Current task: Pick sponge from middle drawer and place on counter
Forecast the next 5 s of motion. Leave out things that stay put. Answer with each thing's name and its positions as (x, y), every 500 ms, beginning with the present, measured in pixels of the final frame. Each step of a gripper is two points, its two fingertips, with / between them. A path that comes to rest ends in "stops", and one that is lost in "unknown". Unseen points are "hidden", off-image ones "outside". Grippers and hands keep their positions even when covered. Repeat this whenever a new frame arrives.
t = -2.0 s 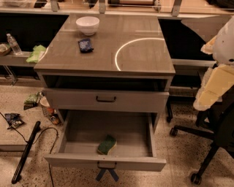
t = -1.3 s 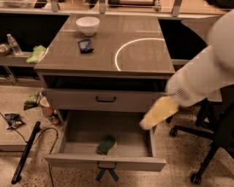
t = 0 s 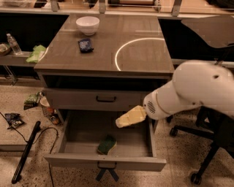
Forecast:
gripper with yellow fingers: (118, 123)/(151, 112) (114, 126)/(145, 118) (109, 128)/(140, 125) (106, 129)/(136, 129) (101, 129)/(132, 134) (97, 129)/(127, 140) (95, 133)/(122, 145) (95, 137)/(119, 150) (99, 140)/(115, 149) (103, 141)/(113, 146) (105, 137)/(116, 141)

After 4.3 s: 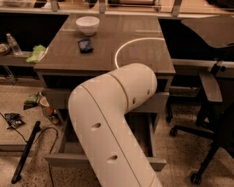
green and yellow sponge: hidden (111, 142) (115, 133) (121, 119) (124, 115) (129, 98) (131, 77) (129, 51) (126, 34) (124, 33) (126, 38)
gripper with yellow fingers: (102, 142)/(112, 147) (104, 138)/(115, 142) (109, 127)/(120, 131) (116, 113)/(126, 115) (118, 108)/(128, 110) (122, 93)/(133, 94) (121, 73)/(135, 73) (119, 47)/(134, 47) (116, 30)/(131, 30) (116, 29)/(129, 31) (118, 34)/(131, 35)

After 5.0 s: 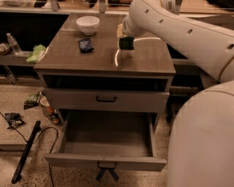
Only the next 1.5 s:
green and yellow sponge: (126, 38) (126, 40) (125, 43) (125, 44)
gripper with yellow fingers: (118, 34)/(131, 35) (120, 32)/(144, 36) (122, 30)/(156, 36) (123, 29)/(165, 36)

